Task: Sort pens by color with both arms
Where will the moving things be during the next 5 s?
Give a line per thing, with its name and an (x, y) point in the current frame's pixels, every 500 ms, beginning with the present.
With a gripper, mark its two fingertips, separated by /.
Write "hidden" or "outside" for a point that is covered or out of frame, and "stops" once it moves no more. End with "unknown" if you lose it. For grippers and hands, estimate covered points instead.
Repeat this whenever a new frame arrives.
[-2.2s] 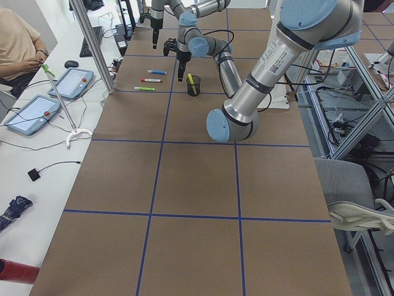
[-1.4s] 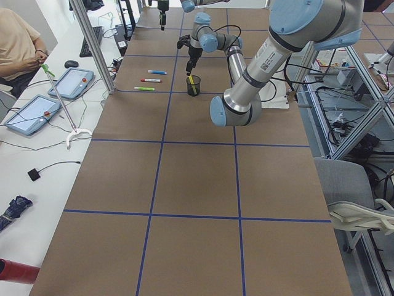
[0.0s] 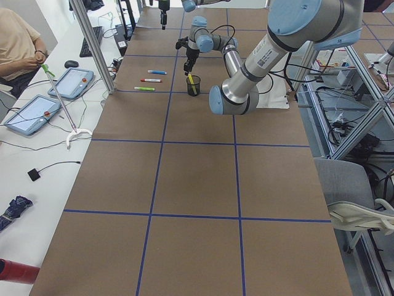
yellow marker pen: (193, 84) (193, 84) (193, 84) (194, 81) (195, 75) (196, 69) (191, 63) (183, 57) (174, 54) (158, 66) (142, 77)
robot's left gripper: (186, 76)/(190, 72) (187, 77)/(190, 74) (189, 78)/(192, 75) (190, 77)/(192, 75) (191, 74)/(192, 72) (191, 63)/(192, 62) (188, 55)/(190, 53) (180, 45)/(182, 43) (170, 46)/(171, 44) (155, 56)/(156, 54) (137, 73)/(138, 70)

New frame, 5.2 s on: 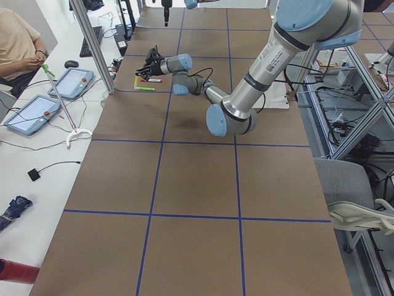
yellow marker pen: (136, 81) (141, 84) (146, 88) (154, 92) (160, 95) stops
robot's left gripper: (135, 76)/(136, 74) (133, 78)/(134, 75) (139, 81)/(140, 78) (141, 81)/(142, 77) (142, 74)/(146, 65) (147, 77)/(152, 69) (150, 82)/(158, 75) (142, 108)/(154, 100) (137, 148)/(150, 135) (142, 184)/(151, 166) (160, 210)/(167, 189)
robot's right gripper: (166, 27)/(166, 21) (166, 27)/(166, 21) (166, 27)/(166, 21) (166, 27)/(166, 21) (166, 27)/(166, 21) (167, 27)/(166, 21) (171, 23)/(170, 17) (181, 13)/(179, 8) (193, 5)/outside (200, 4)/outside (197, 2)/outside

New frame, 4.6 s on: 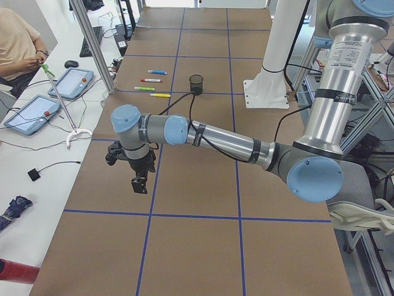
robot's left gripper: (145, 191)/(153, 172) (163, 212)/(169, 191) (165, 213)/(172, 192) (166, 210)/(173, 189) stops
robot's right gripper: (200, 4)/outside (196, 1)/outside outside (194, 5)/outside (195, 7)/(194, 2) stops

